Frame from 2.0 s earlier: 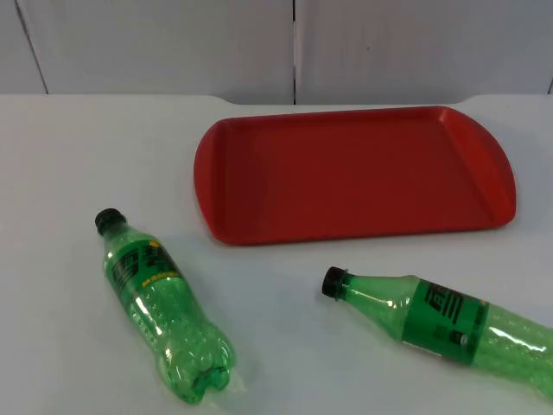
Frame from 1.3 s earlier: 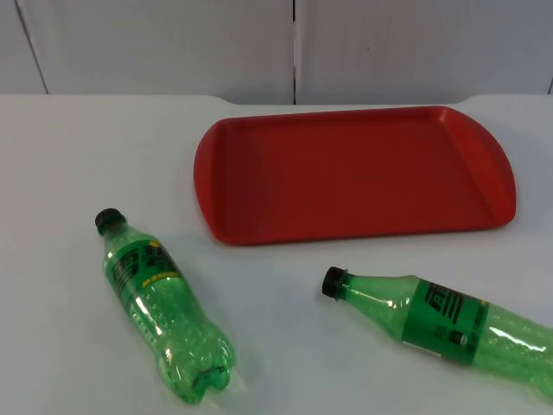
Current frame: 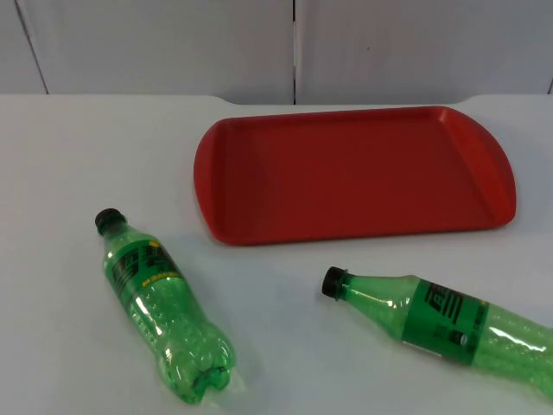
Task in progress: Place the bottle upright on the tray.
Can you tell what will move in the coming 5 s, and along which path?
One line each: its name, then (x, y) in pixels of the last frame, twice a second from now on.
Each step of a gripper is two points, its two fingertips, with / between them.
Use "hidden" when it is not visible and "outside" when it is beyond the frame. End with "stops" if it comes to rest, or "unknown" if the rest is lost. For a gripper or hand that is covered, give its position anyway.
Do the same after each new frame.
left gripper: outside outside outside outside outside outside (0, 117)/(3, 73) (0, 143)/(128, 103) (88, 221)/(222, 183) (99, 264)/(223, 228) (76, 262)/(190, 215)

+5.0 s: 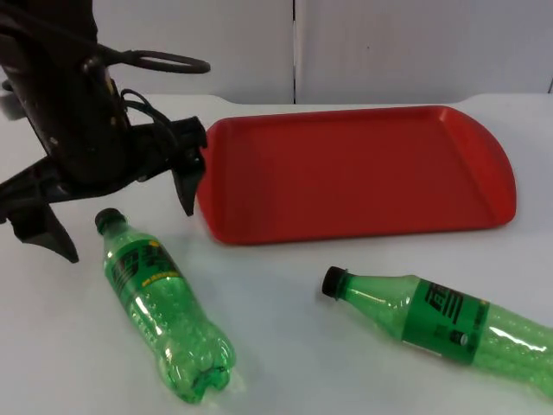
green plastic soda bottle: (166, 311) (166, 311) (166, 311) (166, 311) (167, 310) (170, 307) (170, 307) (168, 254) (181, 80) (232, 45) (283, 11)
left gripper: (76, 262)/(190, 215) (97, 290)/(203, 245) (101, 303)/(203, 257) (102, 316)/(204, 271) (113, 309)/(198, 271) (129, 301)/(184, 276) (129, 301)/(184, 276) (128, 245)/(185, 220) (143, 66)/(201, 44) outside outside

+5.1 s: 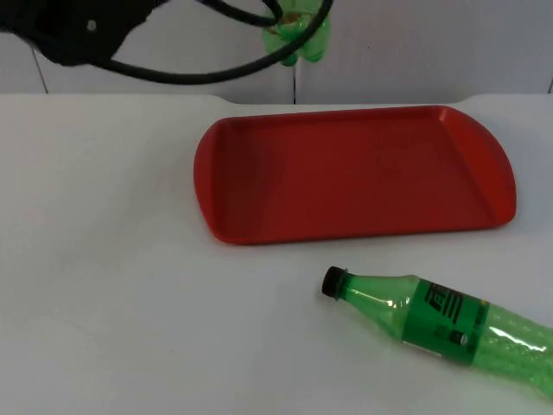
green plastic soda bottle: (294, 4) (284, 28) (274, 51) (273, 76) (277, 95) (277, 98) stops
left gripper: outside outside (251, 26)/(295, 35) (253, 41)/(298, 52) (257, 61)/(303, 73) (257, 63)/(303, 76) (237, 56)/(326, 80) (237, 56)/(326, 80) (234, 55)/(325, 78) (225, 63)/(316, 87) (204, 79)/(298, 112)

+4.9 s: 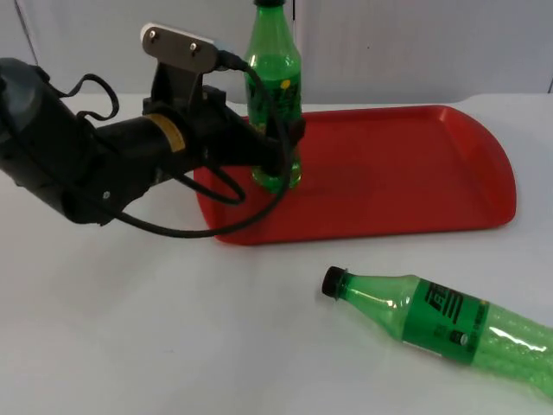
left gripper: (213, 90)/(303, 122) (169, 34)/(275, 72) (143, 0)/(258, 41) outside outside outside outside outside outside outside outside

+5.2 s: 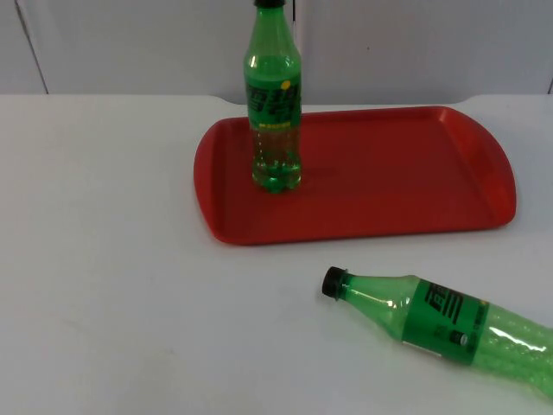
right gripper: outside outside outside outside outside outside outside outside outside (446, 256)/(471, 182) (428, 287)/(453, 210)

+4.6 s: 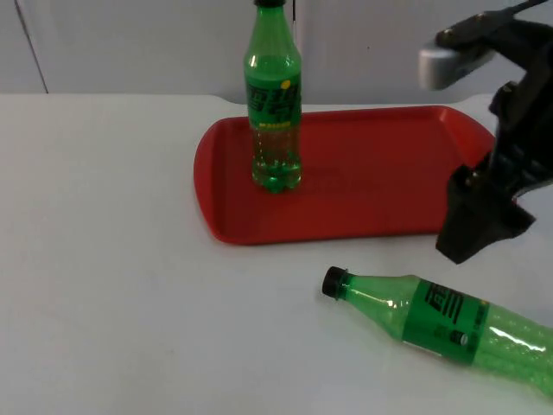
green plastic soda bottle: (463, 329) (463, 329) (463, 329) (463, 329) (463, 329) (463, 326) (462, 323) (460, 258) (471, 86) (496, 0) (482, 0)
right gripper: (446, 256)/(471, 182) (423, 295)/(448, 217) (401, 335)/(425, 252) (409, 371)/(432, 284) (407, 373)/(429, 287) (409, 364)/(428, 293) (411, 355)/(427, 299) (398, 285)/(418, 236) outside outside outside

